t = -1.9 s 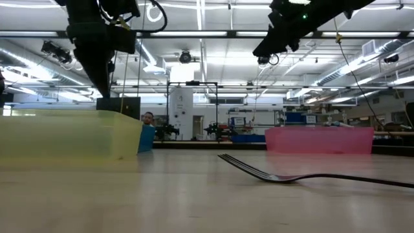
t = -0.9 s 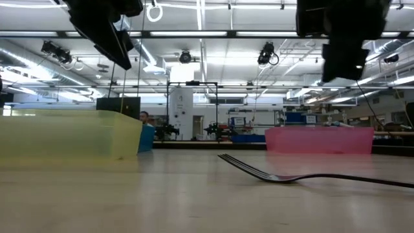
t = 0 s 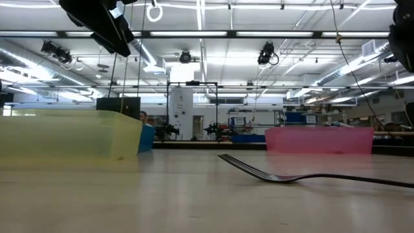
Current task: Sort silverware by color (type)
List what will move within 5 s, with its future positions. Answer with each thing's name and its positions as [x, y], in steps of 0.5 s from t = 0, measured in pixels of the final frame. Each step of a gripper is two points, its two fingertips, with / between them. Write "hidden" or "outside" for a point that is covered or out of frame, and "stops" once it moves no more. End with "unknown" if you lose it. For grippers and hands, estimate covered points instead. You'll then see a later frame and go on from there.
red-handled fork: hidden hidden hidden [384, 123] [360, 111] [327, 105] [313, 115] [309, 123] hidden hidden hidden
robot's left gripper: [128, 54]/[119, 43] [128, 53]/[121, 43] [127, 52]/[119, 41] [139, 49]/[131, 40] [156, 59]/[152, 54] [161, 66]/[158, 64] [172, 61]/[169, 60] [176, 59]/[174, 59] [176, 62]/[175, 63] [182, 56]/[181, 55] [207, 57]/[205, 56]
robot's right gripper: outside outside outside outside [344, 107]/[344, 107] [315, 102]/[315, 102] [306, 106]/[306, 106] [306, 127]/[306, 127] [311, 137]/[312, 136] [301, 113]/[303, 112] [297, 89]/[299, 89]

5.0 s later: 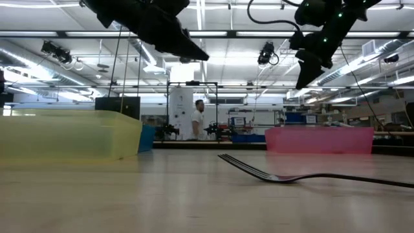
dark metal fork: [321, 175] [321, 175] [321, 175] [321, 175] [321, 175] [323, 175] [316, 173] [303, 129] [245, 70] [169, 61] [106, 77]
robot's left gripper: [207, 57]/[205, 56] [249, 51]/[247, 47] [306, 53]/[306, 45] [338, 95]/[341, 88] [330, 165]/[335, 166] [325, 189]/[330, 191] [318, 194]/[318, 194] [273, 130]/[273, 130] [225, 65]/[225, 65] [158, 47]/[158, 46] [100, 70]/[100, 70]

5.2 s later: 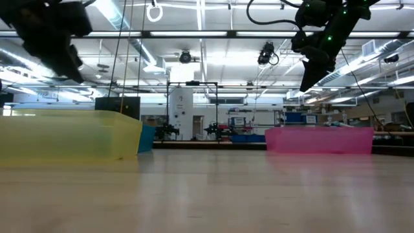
dark metal fork: [87, 82] [58, 87] [50, 100] hidden hidden hidden hidden hidden hidden hidden hidden
robot's left gripper: [81, 79]/[81, 79] [61, 85]/[61, 85] [62, 101]/[62, 101] [62, 117]/[63, 117] [77, 113]/[78, 111] [114, 41]/[111, 37] [100, 19]/[96, 13] [99, 60]/[93, 56] [84, 82]/[75, 79] [69, 80]/[58, 77] [66, 83]/[53, 80]
robot's right gripper: [302, 91]/[303, 92] [301, 91]/[303, 92] [295, 88]/[297, 88] [291, 86]/[294, 86] [290, 84]/[292, 85] [286, 25]/[286, 27] [310, 13]/[309, 16] [313, 47]/[311, 50] [312, 59]/[310, 62] [314, 70]/[312, 73] [314, 83]/[311, 85]

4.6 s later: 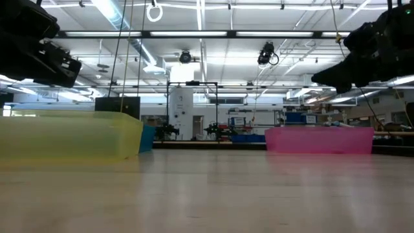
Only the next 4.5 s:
robot's left gripper: [67, 79]/[55, 76] [65, 83]/[53, 80] [66, 83]/[55, 77] [73, 76]/[63, 69] [95, 43]/[89, 36] [104, 40]/[99, 33] [107, 43]/[103, 36] stops
robot's right gripper: [314, 77]/[312, 80] [314, 84]/[312, 86] [313, 84]/[311, 86] [315, 72]/[313, 75] [316, 61]/[314, 64] stops

